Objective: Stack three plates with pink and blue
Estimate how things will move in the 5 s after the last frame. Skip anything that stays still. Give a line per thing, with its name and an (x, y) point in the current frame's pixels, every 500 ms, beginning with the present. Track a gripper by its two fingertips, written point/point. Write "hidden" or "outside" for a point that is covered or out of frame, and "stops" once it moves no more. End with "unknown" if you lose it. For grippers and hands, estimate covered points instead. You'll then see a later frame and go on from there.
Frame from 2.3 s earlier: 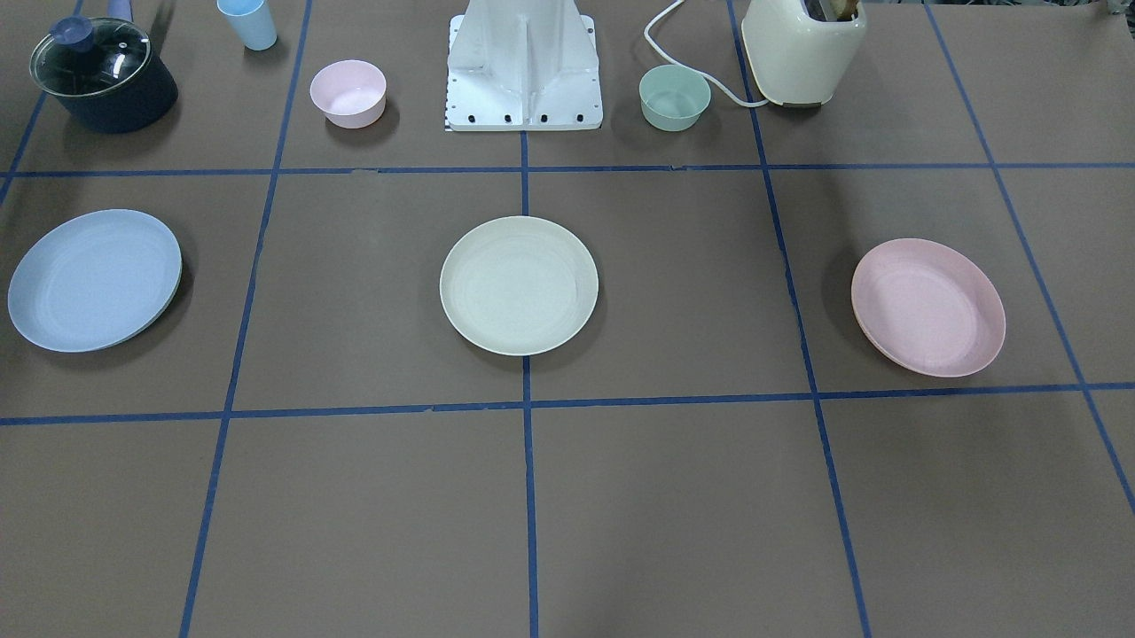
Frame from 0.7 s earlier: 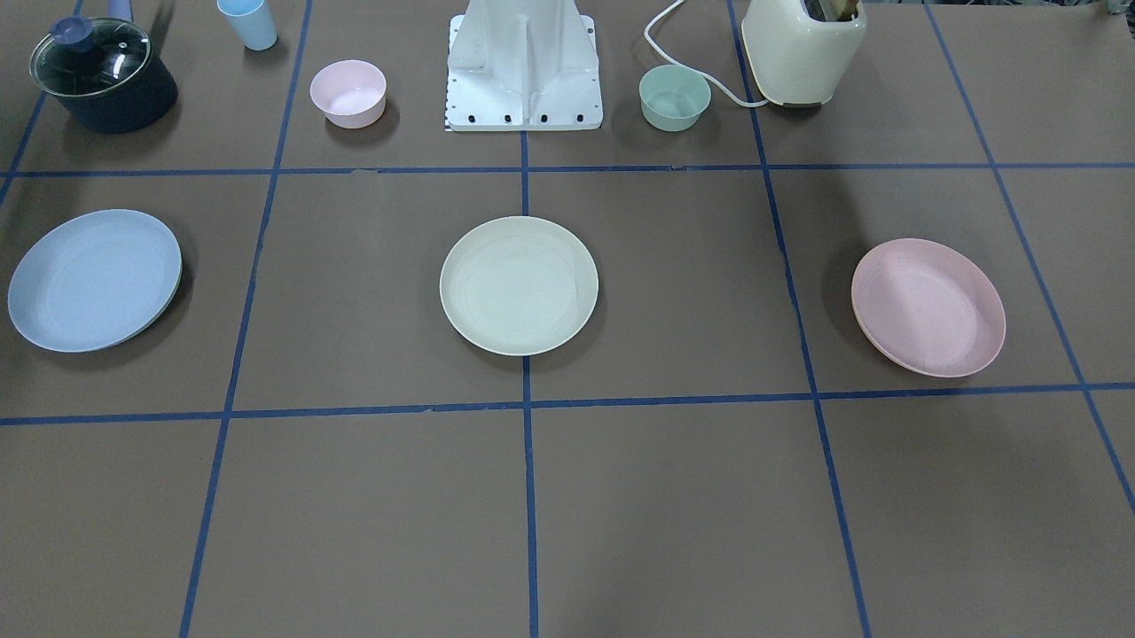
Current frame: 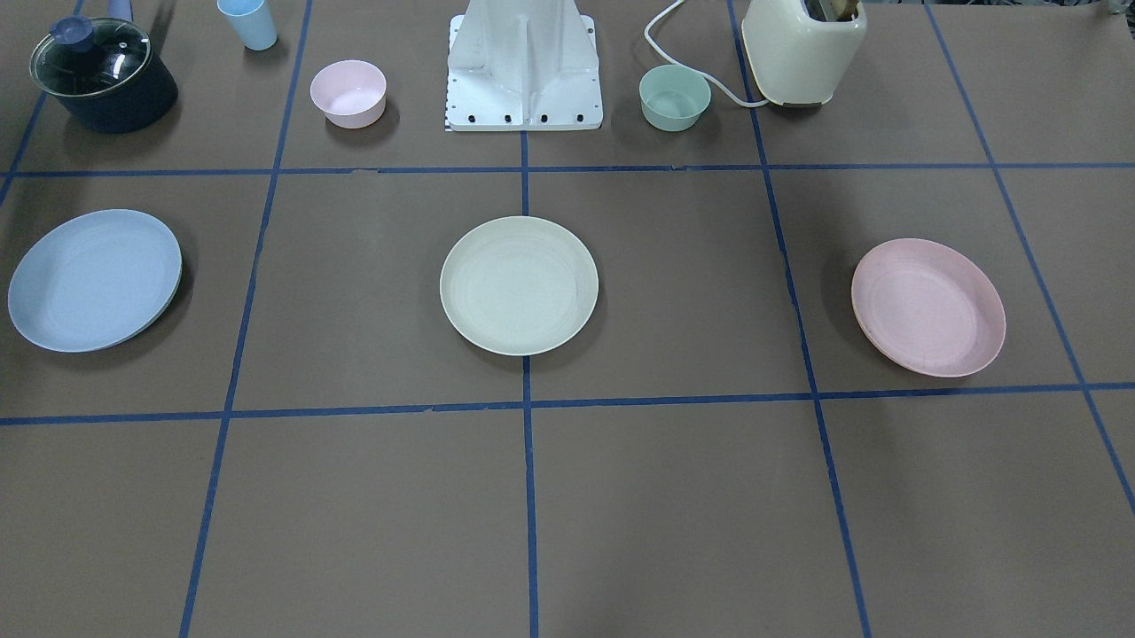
pink plate: (928, 307) (928, 307) (928, 307) (923, 306) (896, 300) (870, 294) (807, 288) (682, 282) (556, 276) (521, 267) (518, 274)
robot's left gripper: outside (1118, 340)/(1050, 308) (1063, 326)/(1006, 303) (1016, 325)/(970, 307) (987, 321)/(978, 317) (959, 318)/(957, 317) (905, 313)/(903, 312) (749, 317)/(747, 316) (625, 292)/(622, 292) (600, 280)/(598, 279) (602, 282)/(599, 281)

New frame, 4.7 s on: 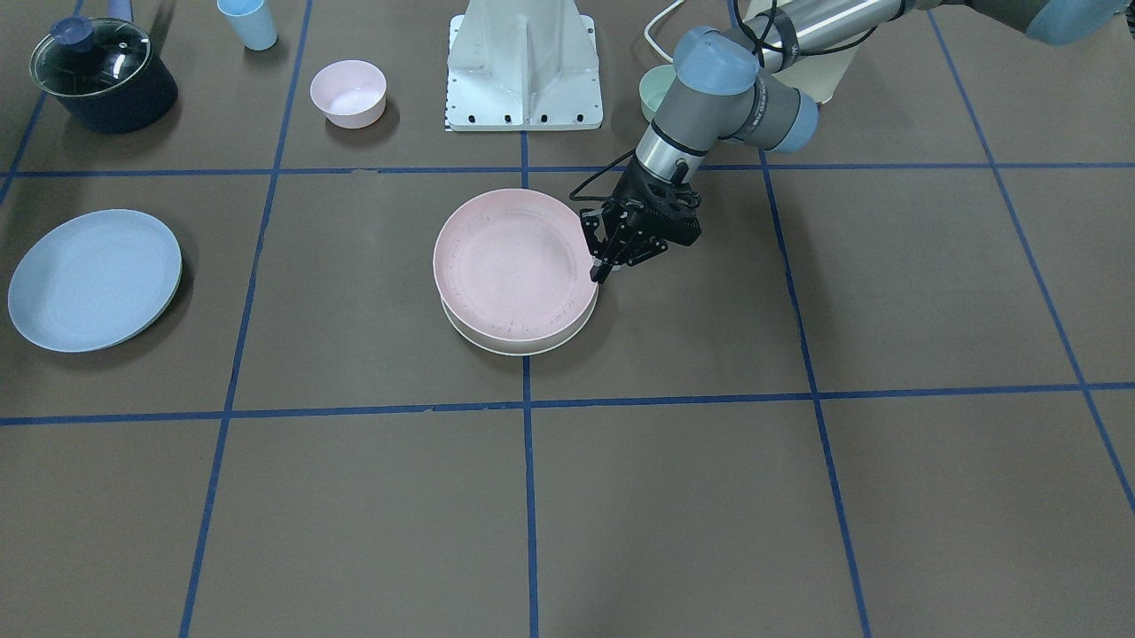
blue plate: (94, 280) (94, 280) (94, 280) (94, 280) (94, 280) (97, 279) (100, 278) (104, 277) (137, 295) (218, 302) (326, 292)
robot's left gripper: (599, 279)/(597, 279) (606, 283)/(595, 280) (655, 287)/(599, 267) (815, 303)/(745, 268) (1026, 319)/(944, 279) (1055, 316)/(970, 277) stops
robot's right gripper: outside outside outside outside (9, 271)/outside (36, 278)/outside (53, 278)/(23, 280) (49, 278)/(40, 278) (73, 295)/(71, 295) (149, 329)/(148, 329) (305, 291)/(303, 291)

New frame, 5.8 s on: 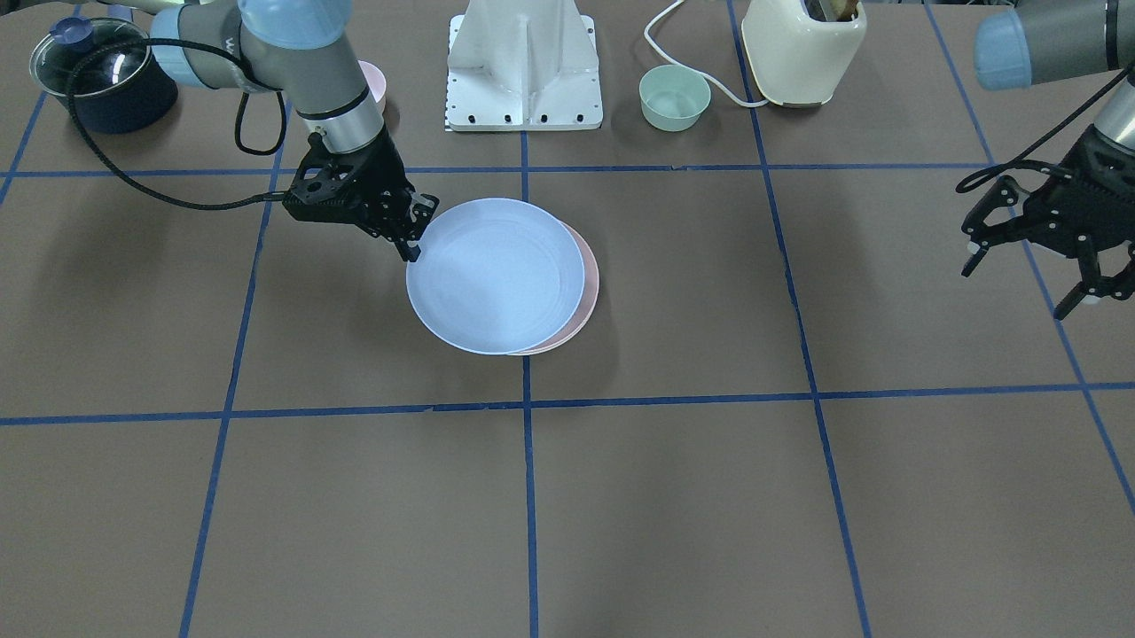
blue plate: (495, 275) (506, 277) (517, 279) stops
robot's left gripper: (1053, 312)/(968, 273) (1052, 312)/(968, 273) (1051, 312)/(968, 273) (1055, 305)/(975, 268) (1132, 304)/(1049, 278) outside/(1099, 252) outside outside outside stops
robot's right gripper: (426, 260)/(424, 259) (446, 256)/(444, 256) (469, 265)/(439, 263) (421, 293)/(357, 289) (173, 345)/(90, 353) outside outside outside outside outside outside

